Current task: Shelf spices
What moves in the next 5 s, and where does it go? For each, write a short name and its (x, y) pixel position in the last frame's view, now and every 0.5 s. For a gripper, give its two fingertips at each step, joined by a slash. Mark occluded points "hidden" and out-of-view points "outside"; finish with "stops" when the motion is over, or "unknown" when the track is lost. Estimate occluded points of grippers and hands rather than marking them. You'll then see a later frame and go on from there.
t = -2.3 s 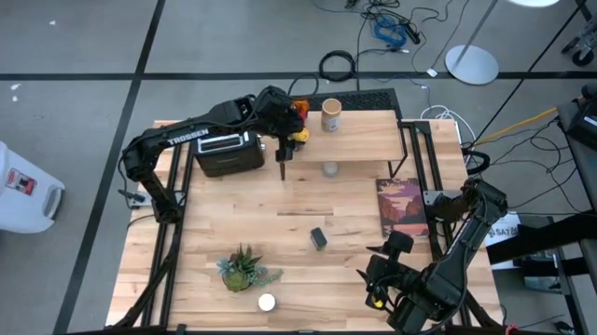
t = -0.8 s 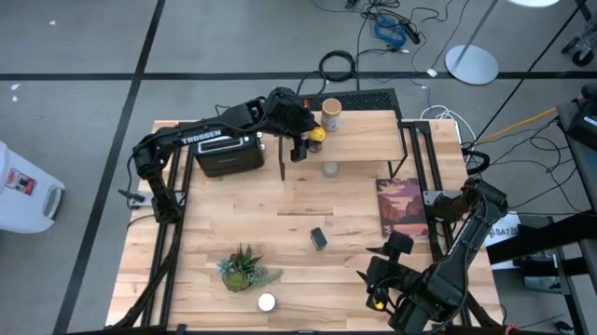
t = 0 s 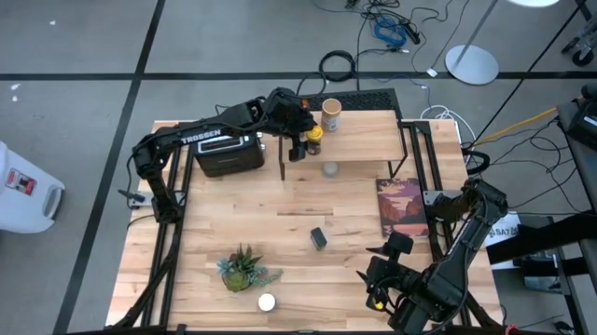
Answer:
robot's left gripper: (316, 125)/(317, 145) (317, 124)/(318, 144) (318, 124)/(319, 143) (317, 122)/(318, 142) (318, 124)/(319, 145) (321, 133)/(321, 154) (321, 143)/(318, 166) (318, 159)/(315, 182) (320, 170)/(319, 195) (322, 185)/(323, 210) (314, 205)/(315, 231)
robot's right gripper: (359, 269)/(367, 250) (359, 269)/(366, 250) (359, 269)/(366, 250) (359, 269)/(366, 250) (359, 269)/(366, 250) (359, 268)/(366, 248) (361, 258)/(368, 239) (361, 248)/(366, 228) (364, 222)/(369, 202) (378, 223)/(380, 201) (392, 228)/(392, 205)

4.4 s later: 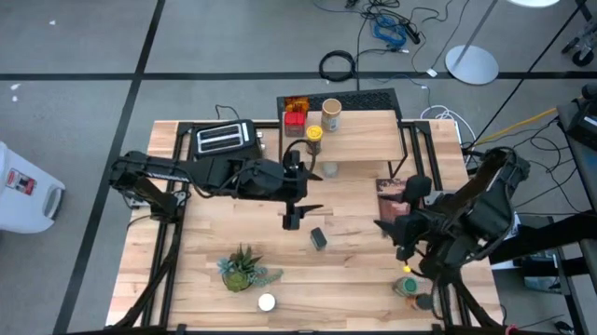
robot's left gripper: (323, 180)/(323, 206) (316, 201)/(317, 226) (302, 211)/(303, 236) (289, 191)/(289, 218) (268, 176)/(268, 204) (277, 201)/(275, 226) (279, 207)/(277, 231) (278, 207)/(277, 231) (278, 203)/(277, 227) (284, 211)/(284, 234) (287, 217)/(286, 239)
robot's right gripper: (376, 219)/(379, 198) (390, 228)/(390, 205) (400, 220)/(398, 196) (421, 206)/(415, 181) (427, 219)/(416, 195) (407, 241)/(398, 218) (388, 260)/(380, 238) (360, 270)/(356, 249) (338, 267)/(337, 247) (330, 259)/(323, 240) (327, 255)/(320, 238)

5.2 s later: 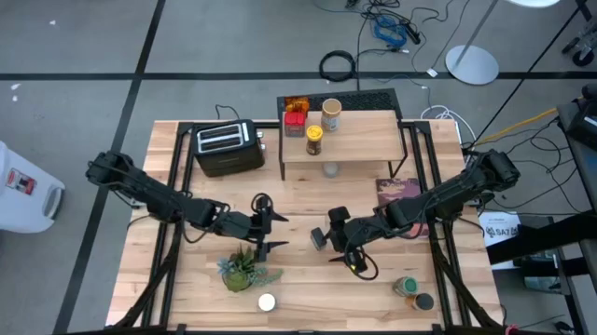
dark green spice tin: (318, 238) (318, 238) (318, 238) (316, 239) (315, 240) (315, 240) (312, 238) (311, 237) (309, 237) (307, 234) (305, 231)
robot's left gripper: (289, 221)/(288, 243) (298, 221)/(298, 242) (304, 220)/(305, 240) (304, 213)/(306, 233) (301, 213)/(303, 232) (301, 211)/(304, 230) (300, 211)/(304, 229) (301, 210)/(306, 228) (303, 208)/(307, 227) (296, 202)/(301, 220) (288, 199)/(294, 217)
robot's right gripper: (329, 259)/(323, 242) (328, 256)/(327, 241) (329, 259)/(329, 245) (322, 263)/(322, 248) (323, 267)/(323, 253) (312, 271)/(312, 257) (304, 268)/(303, 254) (315, 272)/(314, 257) (310, 263)/(309, 249) (304, 256)/(305, 242) (299, 252)/(300, 238)

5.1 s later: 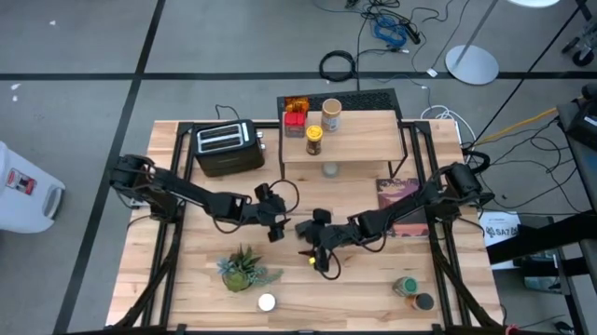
robot's left gripper: (285, 201)/(291, 219) (289, 213)/(292, 232) (295, 216)/(298, 235) (300, 216)/(304, 232) (299, 217)/(302, 231) (301, 221)/(302, 228) (301, 222)/(302, 230) (304, 224)/(305, 232) (306, 225)/(307, 233) stops
robot's right gripper: (299, 250)/(299, 236) (299, 255)/(299, 240) (306, 262)/(305, 247) (311, 258)/(311, 243) (316, 253)/(316, 238) (312, 237)/(313, 222) (312, 232)/(313, 217) (312, 233)/(311, 218) (312, 233)/(311, 221) stops

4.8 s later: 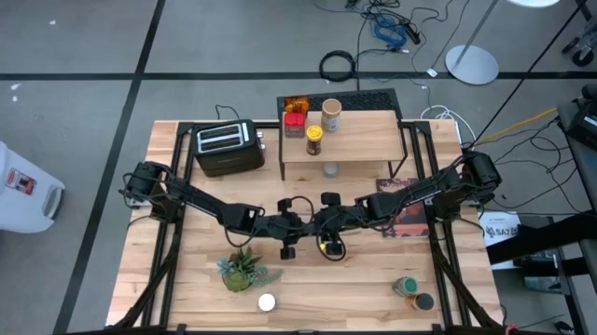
dark green spice tin: (312, 230) (312, 230) (312, 230) (316, 225) (325, 214) (337, 196) (348, 170) (354, 150) (356, 138) (358, 125) (359, 115)
robot's right gripper: (312, 231)/(311, 224) (312, 232)/(311, 225) (313, 231)/(313, 224) (319, 227)/(319, 220) (330, 218)/(329, 210) (343, 198)/(343, 191) (352, 171)/(352, 164) (362, 150)/(363, 143) (358, 136)/(358, 129) (361, 117)/(361, 111) (364, 112)/(364, 107)

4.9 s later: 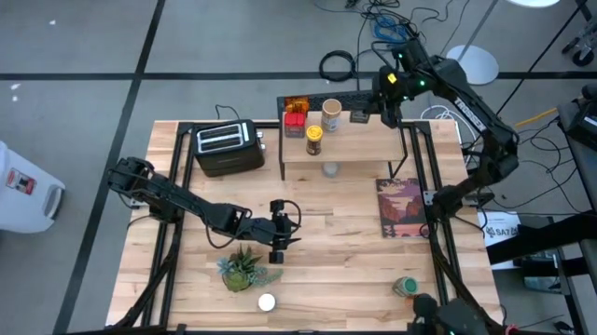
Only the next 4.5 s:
robot's right gripper: (364, 111)/(364, 105) (360, 114)/(359, 109) (357, 113)/(356, 108) (356, 113)/(355, 108) (356, 115)/(356, 110) (355, 120)/(354, 114) (355, 120)/(354, 112) (354, 120)/(354, 109) (356, 117)/(356, 106) (361, 110)/(362, 98)

